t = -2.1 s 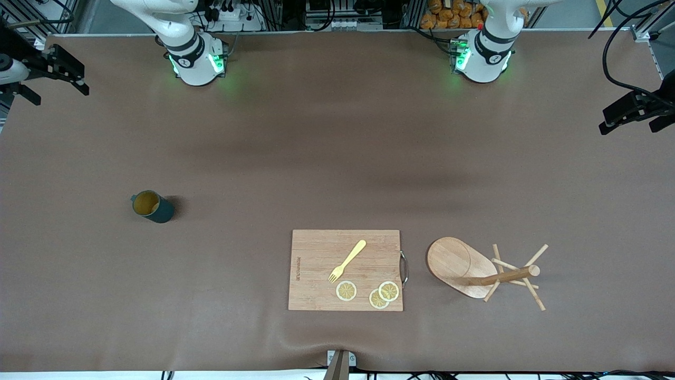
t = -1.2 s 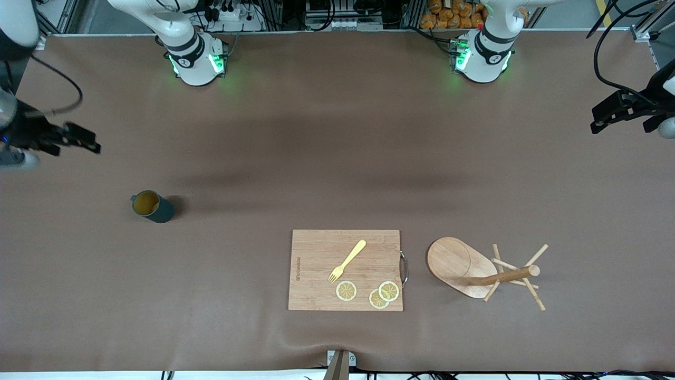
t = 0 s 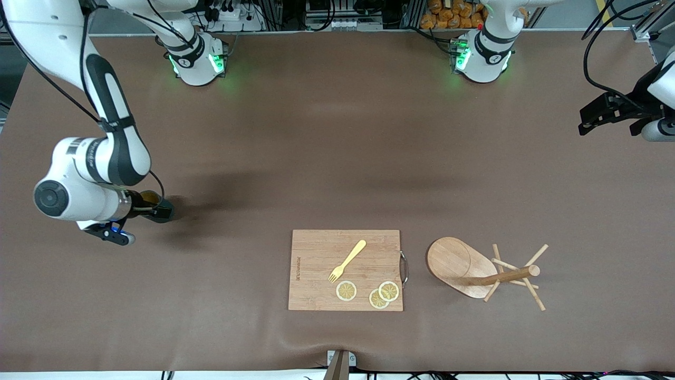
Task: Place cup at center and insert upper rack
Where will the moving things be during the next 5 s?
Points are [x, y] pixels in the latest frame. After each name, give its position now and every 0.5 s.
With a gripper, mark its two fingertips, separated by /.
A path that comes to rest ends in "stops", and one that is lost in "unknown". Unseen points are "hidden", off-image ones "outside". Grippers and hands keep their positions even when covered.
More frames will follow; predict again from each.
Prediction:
dark teal mug: [153, 207] [153, 207] [155, 205] [187, 192] [262, 170] hidden hidden hidden hidden hidden [349, 146]
robot's left gripper: [582, 132]/[629, 132] [579, 133]/[626, 133] [579, 133]/[626, 133] [580, 133]/[627, 133] [580, 133]/[628, 133] [578, 137]/[625, 137] [574, 146]/[620, 146] [565, 150]/[611, 151] [550, 148]/[595, 149] [530, 135]/[575, 133] [480, 122]/[523, 114]
robot's right gripper: [141, 202]/[167, 211] [156, 207]/[164, 210] [157, 210]/[158, 211] [187, 195]/[189, 195] [266, 170]/[267, 170] [340, 147]/[342, 148] [355, 144]/[356, 145] [359, 144]/[360, 145] [357, 144]/[360, 146] [346, 148]/[367, 160] [304, 165]/[333, 175]

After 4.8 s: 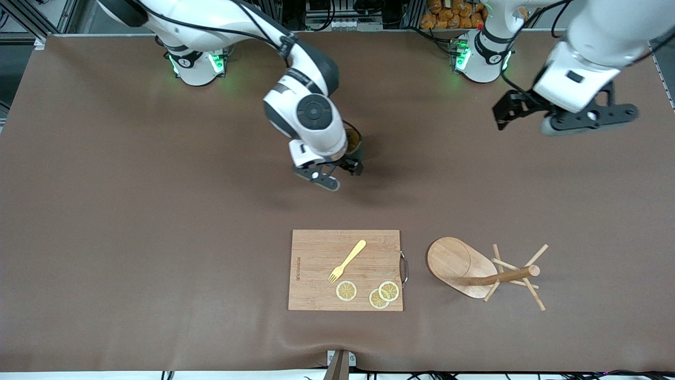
robot's left gripper: [500, 127]/[544, 121] [449, 115]/[490, 102] [384, 109]/[418, 90] [326, 109]/[352, 89] [317, 125]/[337, 106] [319, 132]/[336, 114] [326, 140]/[342, 123] [332, 144]/[346, 128] [337, 143]/[346, 132] [339, 141]/[343, 136] [333, 142]/[337, 138]
robot's right gripper: [324, 160]/[351, 172] [250, 178]/[282, 187] [145, 174]/[182, 180] [60, 159]/[99, 159] [54, 147]/[98, 145] [59, 143]/[103, 141] [59, 138]/[102, 136] stops

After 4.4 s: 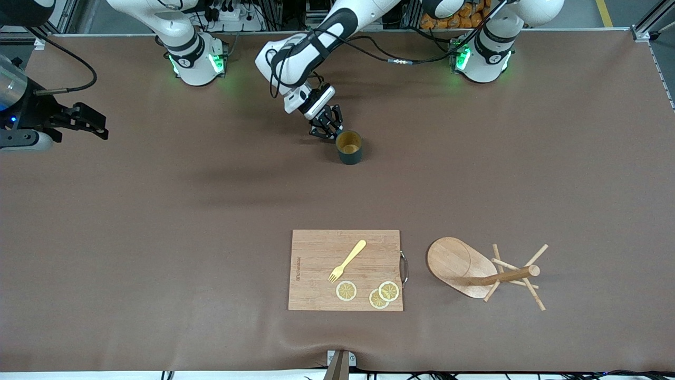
dark teal mug: [349, 147] [345, 150] [363, 157] [383, 168] [418, 196] [450, 222] [466, 240] [480, 256] [486, 261] [493, 261] [493, 262]
robot's left gripper: [340, 140]/[343, 136] [333, 142]/[337, 138] [339, 141]/[343, 136] [364, 154]/[368, 147] [406, 188]/[409, 181] [444, 211]/[445, 203] [466, 230]/[466, 221] [486, 250]/[484, 240] [493, 255]/[492, 246] [504, 253]/[502, 244] [507, 255]/[506, 246]

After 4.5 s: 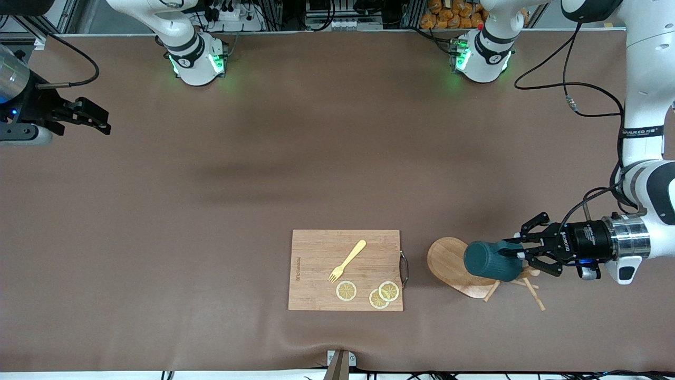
robot's left gripper: [504, 253]/[502, 244] [508, 255]/[506, 246] [506, 256]/[504, 247] [515, 267]/[508, 235] [540, 260]/[527, 216] [550, 221]/[539, 179] [504, 152]/[516, 123] [496, 143]/[521, 119] [557, 143]/[593, 130] [560, 145]/[600, 134] [573, 130]/[615, 121]

